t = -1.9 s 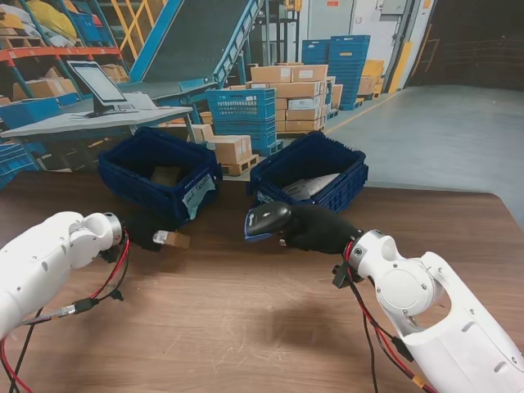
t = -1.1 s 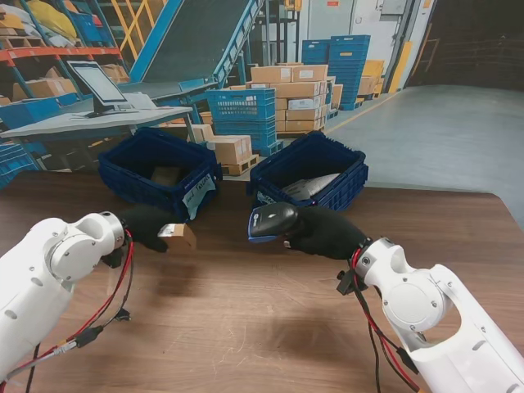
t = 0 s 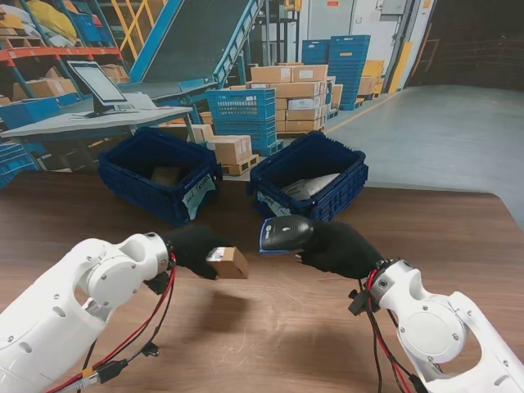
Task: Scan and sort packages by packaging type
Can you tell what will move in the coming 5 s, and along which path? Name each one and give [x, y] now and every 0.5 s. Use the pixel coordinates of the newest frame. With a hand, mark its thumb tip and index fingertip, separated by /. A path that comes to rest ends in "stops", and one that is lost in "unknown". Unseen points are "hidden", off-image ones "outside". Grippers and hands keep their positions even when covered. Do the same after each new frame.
small cardboard box with white label: [227, 262] [243, 264] [245, 266] [247, 267] [247, 273] [247, 278] [245, 300] [244, 309] stops
black and blue barcode scanner: [291, 236] [299, 235] [303, 235] [306, 235] [310, 236] [311, 233] [310, 232] [308, 234] [302, 244] [289, 259] [284, 279]
left hand: [215, 277]/[232, 245] [232, 278]/[249, 247] [235, 279]/[250, 250] [239, 280]/[250, 252] [248, 288]/[253, 254] [250, 294]/[254, 254] [252, 298]/[255, 254] [256, 293]/[256, 251] [250, 279]/[248, 246] [249, 272]/[245, 246] [248, 273]/[243, 248]
right hand: [298, 258]/[296, 240] [305, 256]/[304, 239] [308, 257]/[307, 239] [311, 257]/[311, 239] [314, 258]/[314, 240] [315, 254]/[315, 237] [315, 253]/[315, 236] [314, 255]/[312, 238] [311, 264]/[307, 247] [301, 274]/[295, 260] [298, 291]/[291, 278]

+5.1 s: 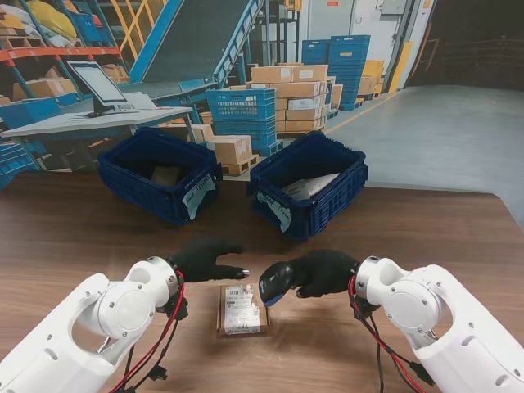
small cardboard box with white label: [244, 309] [244, 309] [244, 309] [244, 309] [244, 309] [244, 309] [244, 309] [245, 309] [247, 306] [254, 299] [258, 293]
black and blue barcode scanner: [283, 282] [278, 290] [272, 297] [270, 296] [273, 286] [283, 263] [294, 245] [305, 234] [306, 229] [309, 231] [310, 233]
left hand: [248, 273]/[243, 249] [251, 273]/[246, 251] [251, 275]/[247, 251] [252, 276]/[247, 251] [250, 281]/[247, 255] [250, 298]/[249, 262] [251, 313]/[252, 275] [252, 323]/[255, 283] [258, 324]/[263, 288] [261, 317]/[267, 279] [261, 310]/[265, 272]
right hand: [298, 294]/[291, 281] [293, 300]/[286, 287] [287, 307]/[280, 294] [284, 307]/[278, 294] [288, 298]/[280, 285] [294, 279]/[289, 264] [303, 263]/[299, 248] [314, 253]/[310, 237] [314, 249]/[311, 233] [316, 250]/[313, 235] [317, 252]/[315, 237]

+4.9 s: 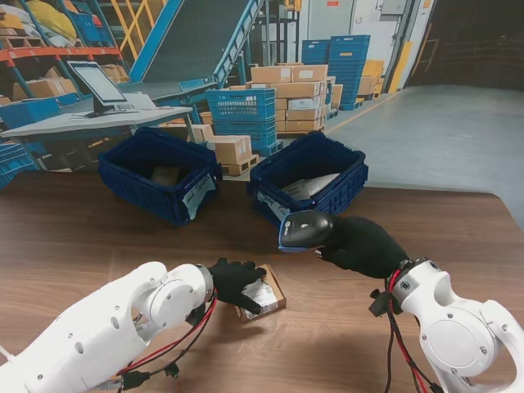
left hand: [260, 310]/[266, 272] [263, 310]/[261, 271] [263, 317]/[262, 279] [263, 311]/[261, 274] [261, 303]/[263, 261] [250, 296]/[261, 250] [247, 300]/[266, 255] [244, 298]/[270, 259] [244, 301]/[273, 263] [244, 300]/[275, 263] [244, 303]/[276, 266]

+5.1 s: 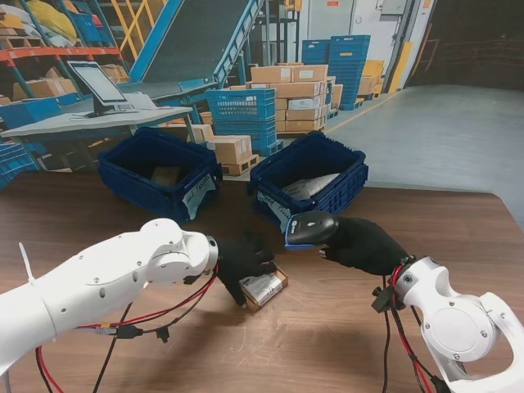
small cardboard box with white label: [259, 283] [259, 283] [259, 283] [259, 283] [259, 283] [259, 283] [259, 282] [259, 278] [252, 267] stops
left hand: [244, 305]/[276, 268] [243, 300]/[275, 269] [248, 304]/[275, 270] [255, 302]/[275, 266] [255, 295]/[270, 257] [260, 296]/[265, 259] [264, 302]/[256, 270] [260, 304]/[257, 269] [252, 282]/[249, 252] [256, 277]/[245, 249] [262, 286]/[247, 253]

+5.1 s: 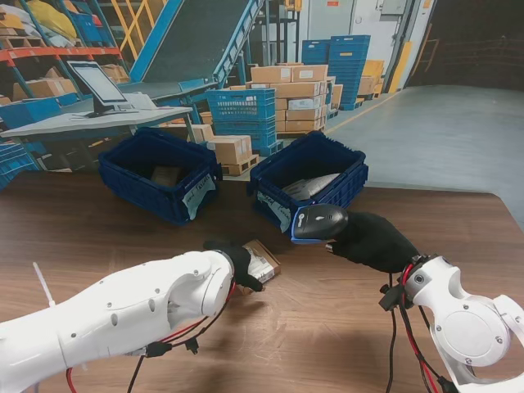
small cardboard box with white label: [252, 267] [249, 260] [251, 264] [251, 264] [251, 263] [252, 266] [253, 268] [254, 272] [256, 279] [259, 278] [260, 277]
black and blue barcode scanner: [323, 225] [327, 228] [327, 229] stops
left hand: [263, 289]/[248, 254] [256, 287]/[248, 250] [258, 285]/[250, 249] [260, 276]/[251, 244] [260, 283]/[248, 248] [258, 288]/[250, 248] [256, 294]/[252, 249] [255, 299]/[253, 248] [253, 295]/[255, 247] [257, 288]/[257, 246] [265, 281]/[257, 247]
right hand: [327, 246]/[328, 229] [330, 250]/[332, 233] [331, 251]/[332, 233] stops

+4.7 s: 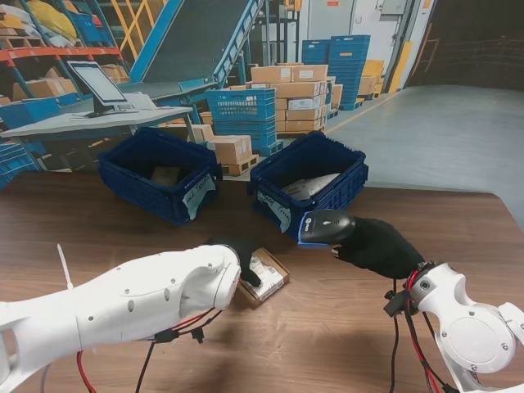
small cardboard box with white label: [260, 277] [260, 277] [260, 277] [260, 277] [260, 277] [252, 281] [241, 282] [234, 284] [231, 285] [234, 274] [237, 252]
left hand: [260, 285]/[257, 246] [269, 278]/[257, 247] [276, 287]/[264, 253] [274, 285]/[261, 253] [271, 295]/[258, 259] [252, 304]/[252, 261] [232, 306]/[243, 261] [223, 307]/[238, 258] [221, 310]/[234, 256] [225, 300]/[233, 246] [229, 280]/[232, 224]

